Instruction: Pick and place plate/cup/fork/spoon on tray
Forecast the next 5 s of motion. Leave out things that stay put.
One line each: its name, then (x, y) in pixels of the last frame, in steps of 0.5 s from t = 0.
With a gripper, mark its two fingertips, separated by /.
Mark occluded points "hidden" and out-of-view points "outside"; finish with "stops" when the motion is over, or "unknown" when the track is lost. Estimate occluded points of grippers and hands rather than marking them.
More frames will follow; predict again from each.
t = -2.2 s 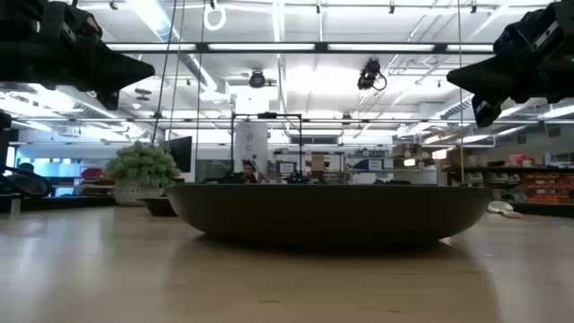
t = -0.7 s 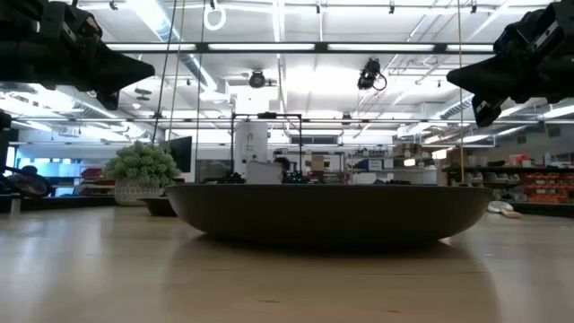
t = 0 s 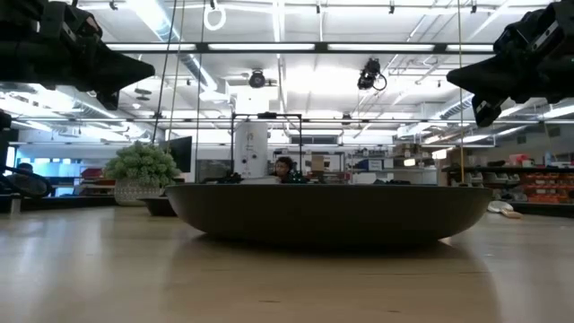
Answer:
robot's left gripper: (155, 74)/(154, 72) (155, 74)/(154, 72) (155, 74)/(154, 72) (155, 74)/(154, 72) (155, 60)/(154, 59) (142, 40)/(140, 38) (128, 31)/(126, 28) (130, 36)/(128, 34) (188, 38)/(184, 34) (294, 98)/(279, 88) (350, 182)/(363, 201)

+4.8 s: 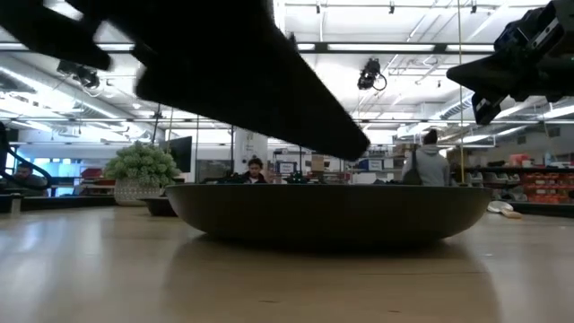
dark round plate: (328, 216) (328, 216) (310, 165) (294, 131) (287, 169) (283, 190) (287, 195) stops
robot's left gripper: (346, 143)/(353, 151) (341, 232)/(350, 271) (339, 238)/(339, 240) (333, 65)/(333, 65) (333, 164)/(334, 165) (326, 191)/(328, 192) (338, 165)/(345, 168) (342, 156)/(347, 160) (230, 161)/(234, 164) (216, 177)/(221, 179) (289, 172)/(296, 172)

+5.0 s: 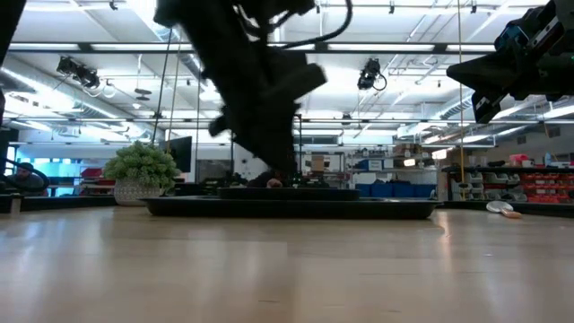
robot's left gripper: (289, 172)/(296, 172) (296, 195)/(297, 195) (297, 193)/(298, 193) (304, 186)/(305, 186) (310, 131)/(311, 131) (295, 130)/(295, 130) (357, 79)/(357, 79) (362, 81)/(362, 81) (370, 57)/(370, 57) (365, 48)/(366, 48) (358, 51)/(358, 51)
robot's right gripper: (449, 72)/(448, 74) (449, 72)/(448, 74) (449, 72)/(448, 74) (449, 72)/(448, 74) (449, 72)/(448, 74) (449, 72)/(448, 74) (449, 72)/(448, 74) (449, 72)/(448, 74) (449, 57)/(448, 59) (440, 107)/(440, 107) (466, 158)/(467, 158)

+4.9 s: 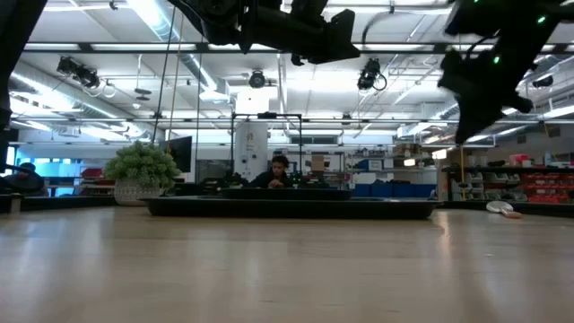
spoon with orange handle: (504, 209) (504, 209) (504, 209) (504, 209) (499, 209) (475, 195) (417, 173) (379, 180) (377, 196) hidden hidden
robot's left gripper: (358, 52)/(359, 52) (356, 71)/(356, 71) (340, 101)/(340, 101) (328, 103)/(329, 103) (330, 67)/(330, 67) (327, 62)/(327, 62) (316, 70)/(316, 70) (294, 89)/(294, 88) (266, 89)/(266, 89) (246, 77)/(246, 77) (247, 74)/(247, 74)
robot's right gripper: (458, 145)/(458, 145) (504, 187)/(514, 184) (493, 200)/(527, 191) (493, 223)/(533, 219) (494, 217)/(518, 217) (488, 215)/(500, 215) (396, 145)/(404, 146) (383, 188)/(391, 188) (376, 203)/(384, 203) (348, 208)/(356, 209) (344, 206)/(353, 208)

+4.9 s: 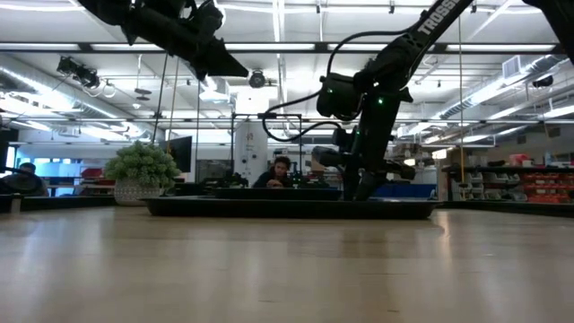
robot's left gripper: (247, 74)/(247, 74) (247, 75)/(247, 75) (248, 73)/(248, 73) (247, 75)/(247, 75) (255, 62)/(255, 62) (262, 47)/(262, 47) (272, 55)/(272, 55) (273, 54)/(273, 54) (275, 47)/(275, 47) (274, 51)/(274, 51) (274, 38)/(274, 38)
robot's right gripper: (345, 207)/(353, 208) (339, 199)/(356, 202) (410, 153)/(434, 156) outside outside outside outside outside outside outside (513, 225)/(519, 225)

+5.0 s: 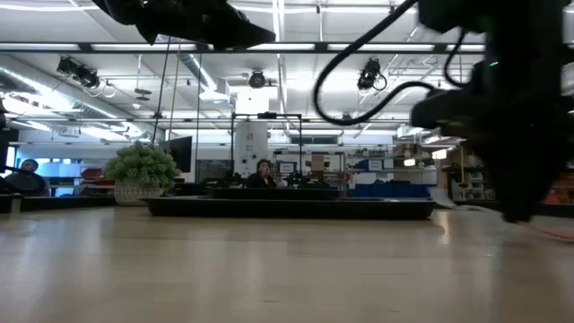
fork with orange handle: (504, 216) (401, 144) (381, 164) (369, 185) (362, 189) hidden hidden hidden hidden hidden hidden
robot's left gripper: (274, 38)/(274, 38) (275, 43)/(275, 43) (276, 43)/(276, 43) (275, 52)/(275, 52) (263, 71)/(263, 72) (242, 86)/(242, 86) (242, 96)/(242, 96) (243, 94)/(243, 94) (241, 98)/(241, 98) stops
robot's right gripper: (513, 225)/(519, 225) (404, 147)/(408, 148) (386, 163)/(389, 163) (372, 196)/(375, 195) (364, 197)/(368, 197) (371, 199)/(379, 198) (283, 156)/(292, 161) (290, 159)/(295, 159) (278, 193)/(280, 191) (290, 204)/(294, 201) (286, 214)/(291, 212)

